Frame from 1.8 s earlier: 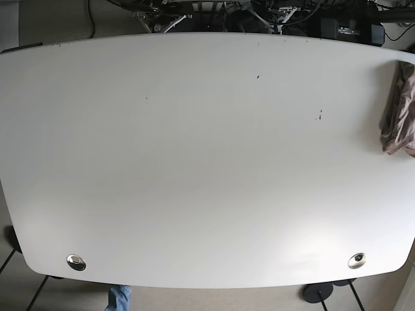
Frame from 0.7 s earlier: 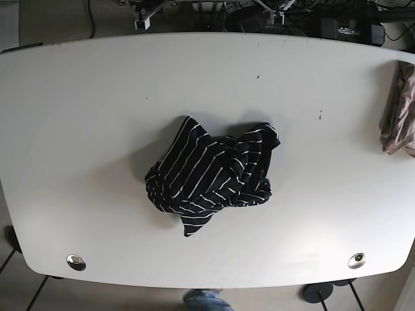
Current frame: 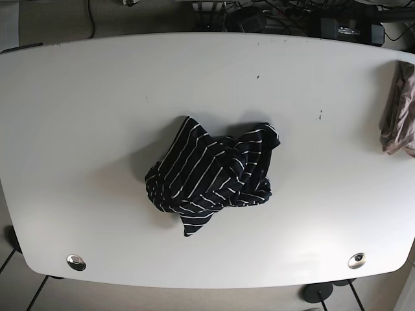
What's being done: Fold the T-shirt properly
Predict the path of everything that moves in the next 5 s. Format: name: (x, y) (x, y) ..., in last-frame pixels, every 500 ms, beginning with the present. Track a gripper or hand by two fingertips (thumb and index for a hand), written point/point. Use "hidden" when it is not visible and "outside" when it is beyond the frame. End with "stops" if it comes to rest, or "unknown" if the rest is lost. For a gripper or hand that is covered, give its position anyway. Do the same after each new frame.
dark striped T-shirt: (210, 172) (210, 172) (210, 172) (210, 172) (210, 172) (210, 172) (212, 171) (211, 175) (204, 183) (198, 189) (200, 187)
folded pink garment: (401, 109) (401, 109) (401, 109) (401, 109) (401, 109) (401, 109) (402, 154) (407, 235) hidden hidden hidden
human hand: outside outside outside outside outside (414, 153)/(407, 163) (412, 164)/(404, 175) outside outside outside outside
robot's left gripper: outside (327, 14)/(313, 12) (336, 46)/(321, 45) (337, 59)/(322, 59) (339, 60)/(314, 58) (344, 59)/(318, 58) (344, 60)/(318, 59) (344, 64)/(318, 63) (313, 84)/(279, 79) (292, 113)/(259, 105) (302, 112)/(269, 105)
robot's right gripper: outside outside (135, 36)/(130, 37) (141, 98)/(134, 99) (237, 121)/(216, 139) (281, 131)/(265, 151) (268, 126)/(253, 145) (259, 143)/(258, 145) (220, 266)/(217, 268) outside (185, 272)/(142, 286)

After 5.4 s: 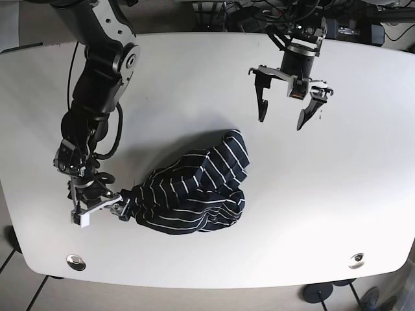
dark striped T-shirt: (196, 188) (196, 188) (196, 191) (193, 212) (185, 224) (184, 225) (185, 224) (191, 225) (211, 253) (285, 272) (259, 230)
robot's left gripper: (299, 123)/(265, 115) (299, 123)/(266, 116) (300, 123)/(267, 116) (298, 122)/(265, 114) (272, 149)/(240, 137) (266, 173)/(237, 163) (248, 164)/(223, 152) (257, 165)/(256, 164) (353, 233)/(351, 232) outside outside
robot's right gripper: (125, 218)/(96, 208) (141, 212)/(121, 195) (131, 218)/(129, 218) (159, 292)/(157, 293) outside outside outside outside outside outside (102, 300)/(100, 300)

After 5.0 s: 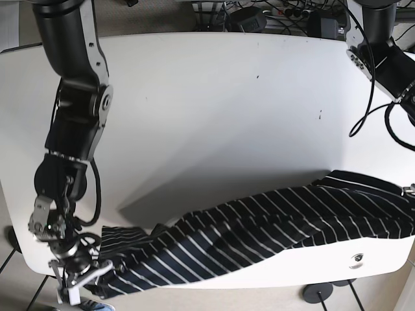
dark striped T-shirt: (259, 230) (255, 188) (251, 146) (251, 129) (254, 127) (254, 127) (246, 171) (237, 214) (235, 262) (237, 241) (237, 172)
robot's left gripper: outside outside outside outside outside outside outside (398, 218)/(396, 218) outside (410, 228)/(408, 228) (402, 106)/(400, 106)
robot's right gripper: (102, 300)/(100, 300) (102, 184)/(100, 184) (107, 105)/(106, 105) (127, 130)/(97, 131) (167, 189)/(142, 194) (206, 174)/(183, 179) (188, 181)/(186, 181) (125, 261)/(123, 261) outside (88, 236)/(87, 237) (101, 110)/(100, 110)

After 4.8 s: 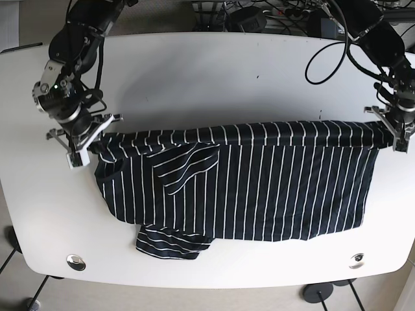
dark striped T-shirt: (237, 184) (237, 153) (237, 128) (237, 128) (237, 128) (238, 127) (241, 126) (243, 125) (240, 154) (234, 271) (236, 268)
robot's left gripper: (398, 143)/(397, 143) (404, 76)/(399, 76) (413, 111)/(391, 111) (413, 134)/(390, 133) outside/(397, 150) (396, 152)/(372, 157) (378, 159)/(356, 164) (370, 161)/(369, 161) (378, 181)/(377, 181) outside (398, 261)/(397, 261)
robot's right gripper: (99, 152)/(98, 152) (102, 80)/(100, 80) (112, 122)/(84, 125) (115, 182)/(93, 181) (128, 169)/(117, 169) (123, 167)/(122, 167) (126, 168)/(125, 168) (132, 168)/(131, 168) (121, 182)/(120, 182) outside (76, 280)/(75, 280)

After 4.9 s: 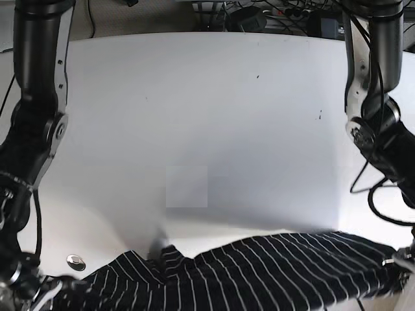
dark striped T-shirt: (237, 282) (234, 213) (231, 145) (224, 132) (224, 132) (223, 131) (222, 131) (221, 130) (217, 128) (215, 126) (215, 123)
robot's left gripper: (405, 305)/(404, 305) (388, 169)/(387, 169) (388, 114)/(388, 113) (405, 103)/(394, 102) (400, 105)/(374, 99) (376, 78)/(358, 75) (381, 72)/(365, 71) (383, 80)/(382, 80) outside/(399, 76) (351, 88)/(333, 80) (363, 78)/(347, 72)
robot's right gripper: outside (93, 159)/(91, 159) (98, 94)/(97, 94) (94, 87)/(92, 87) (81, 78)/(54, 79) (97, 59)/(75, 62) (96, 63)/(88, 64) (90, 67)/(87, 67) (85, 63)/(77, 65) (87, 78)/(59, 81) (76, 60)/(70, 60)

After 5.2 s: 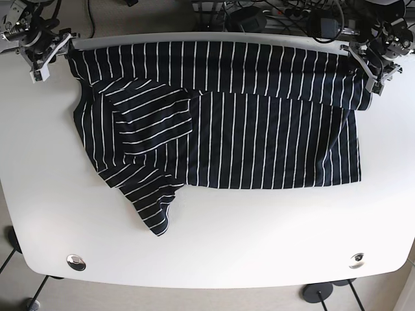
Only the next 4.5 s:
dark striped T-shirt: (215, 121) (218, 117) (220, 117) (221, 115) (223, 113) (224, 111) (224, 111) (224, 111) (225, 111) (226, 125)
robot's left gripper: (368, 76)/(352, 71) (370, 76)/(354, 70) (371, 75)/(355, 70) (393, 72)/(375, 68) (391, 128)/(373, 123) (383, 151)/(365, 147) (392, 163)/(368, 167) (371, 163)/(351, 169) (363, 173)/(362, 173) (378, 204)/(377, 204)
robot's right gripper: (69, 57)/(52, 59) (70, 63)/(45, 68) (104, 61)/(96, 63) (93, 62)/(84, 65) (98, 120)/(77, 125) (113, 175)/(90, 175) (117, 172)/(115, 172) (117, 172)/(116, 172) (115, 173)/(114, 173) (86, 192)/(84, 192)

